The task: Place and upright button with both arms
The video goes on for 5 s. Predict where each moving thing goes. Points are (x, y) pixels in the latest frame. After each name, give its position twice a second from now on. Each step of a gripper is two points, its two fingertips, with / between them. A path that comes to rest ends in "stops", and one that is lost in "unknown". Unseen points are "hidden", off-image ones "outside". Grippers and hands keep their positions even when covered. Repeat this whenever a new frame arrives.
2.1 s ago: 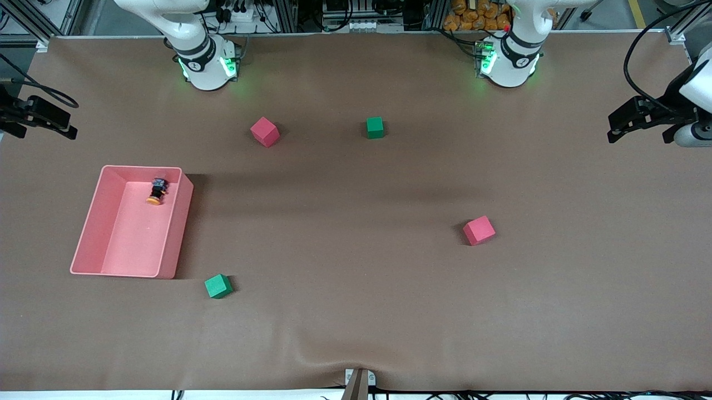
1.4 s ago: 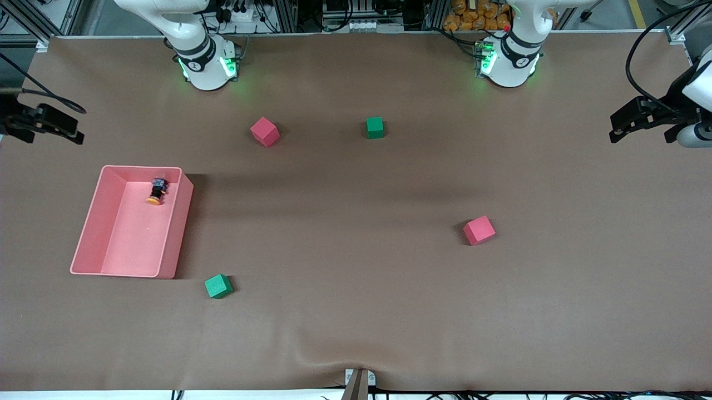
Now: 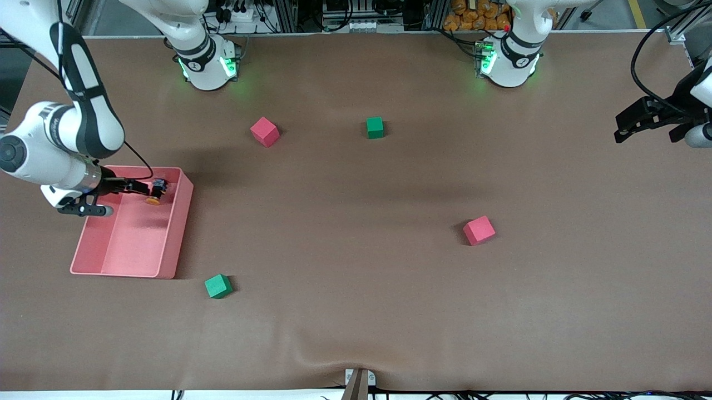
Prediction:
black push button with orange cap: (157, 191) (157, 191) (157, 191) (157, 191) (157, 191) (157, 191) (157, 191) (157, 191) (155, 193) (151, 196) (134, 206)
robot's left gripper: (618, 139)/(670, 138) (616, 139)/(667, 138) (612, 139)/(662, 138) (609, 138)/(660, 138) (607, 136)/(658, 136) (606, 135)/(657, 136) (608, 129)/(659, 129) (605, 125)/(657, 126) (605, 120)/(656, 122) (607, 120)/(659, 121) (611, 120)/(663, 120)
robot's right gripper: (118, 191)/(146, 192) (133, 200)/(160, 200) (136, 201)/(162, 201) (139, 197)/(165, 195) (141, 190)/(167, 188) (143, 184)/(169, 183) (144, 184)/(169, 182) (144, 189)/(169, 187) (146, 192)/(167, 190) (152, 192)/(163, 191) (128, 204)/(140, 203)

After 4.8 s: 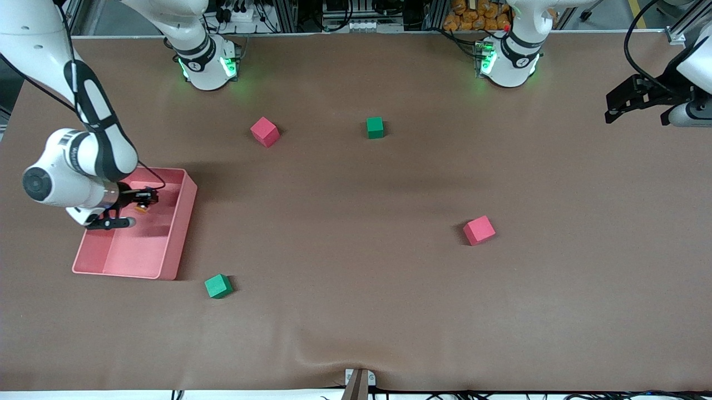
black push button with orange cap: (145, 200) (120, 212) (174, 222) (260, 216) hidden hidden hidden (376, 217) stops
robot's left gripper: (608, 120)/(660, 121) (612, 120)/(664, 120) (615, 110)/(668, 110) (618, 107)/(671, 107) (619, 107)/(672, 107) (616, 116)/(668, 116) (577, 143)/(625, 147) (517, 179)/(557, 187) (482, 193)/(518, 200) (431, 203)/(466, 207) (393, 196)/(425, 201)
robot's right gripper: (143, 199)/(155, 198) (116, 212)/(130, 210) (165, 228)/(179, 221) (263, 221)/(275, 212) (334, 212)/(346, 206) (369, 213)/(381, 208) (367, 217)/(383, 211) (357, 229)/(386, 219) (279, 244)/(314, 237) (165, 213)/(204, 205) (66, 168)/(107, 163)

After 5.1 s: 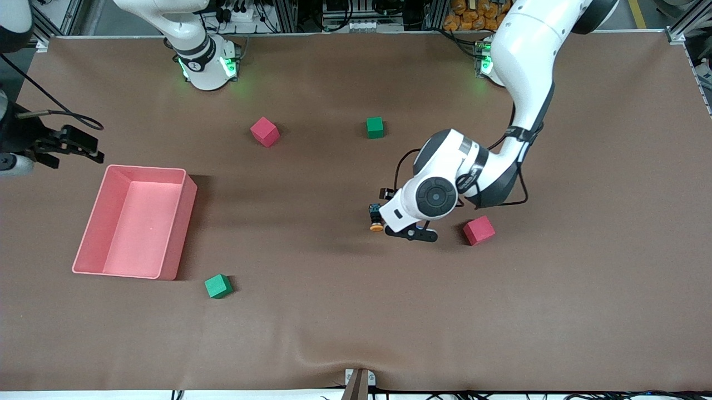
black push button with orange cap: (376, 217) (376, 217) hidden hidden hidden hidden hidden hidden hidden (340, 219) (336, 216)
robot's left gripper: (390, 196)/(422, 201) (385, 200)/(415, 205) (370, 204)/(398, 209) (364, 204)/(387, 208) (366, 208)/(388, 212) (368, 209)/(384, 212) (369, 212)/(381, 213) (363, 216)/(376, 216) (353, 219)/(367, 218) (335, 215)/(349, 213) (324, 210)/(338, 207)
robot's right gripper: (60, 164)/(101, 160) (42, 142)/(85, 139) (32, 136)/(76, 135) (31, 135)/(75, 135) (26, 134)/(70, 135) (22, 135)/(67, 136) stops

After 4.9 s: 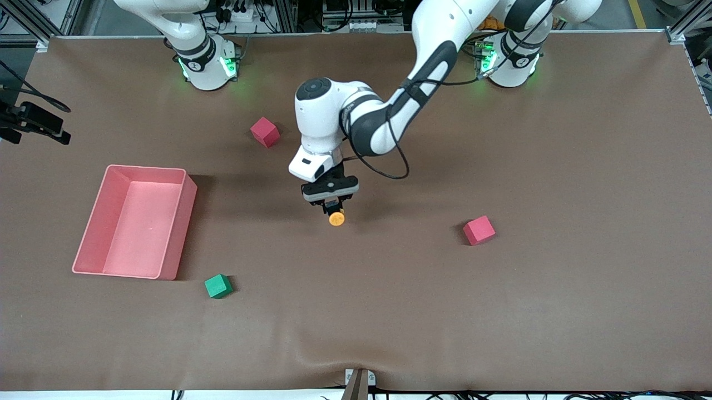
black push button with orange cap: (336, 217) (338, 214) (343, 219) (350, 229) (354, 232) stops
robot's left gripper: (325, 211)/(339, 208) (323, 210)/(336, 206) (340, 221)/(352, 217) (346, 233)/(359, 230) (350, 238)/(362, 235) (347, 236)/(363, 232) (320, 213)/(348, 205) (305, 182)/(337, 170) (354, 199)/(391, 183) (439, 229)/(479, 211) (512, 228)/(554, 212)

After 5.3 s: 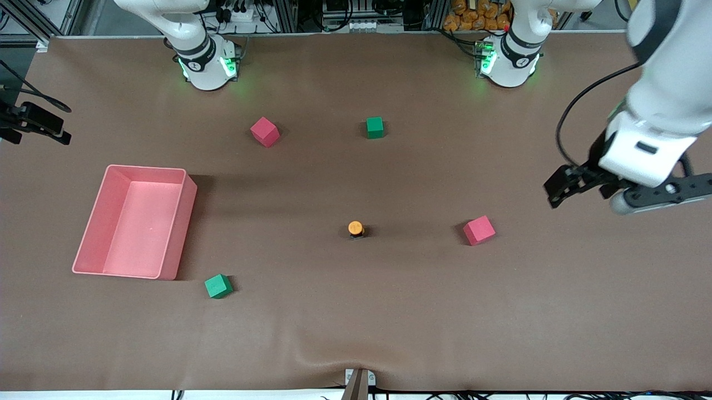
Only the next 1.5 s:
robot's left gripper: (553, 204)/(601, 195) (594, 153)/(645, 153) (605, 127)/(654, 130) (584, 124)/(633, 129)

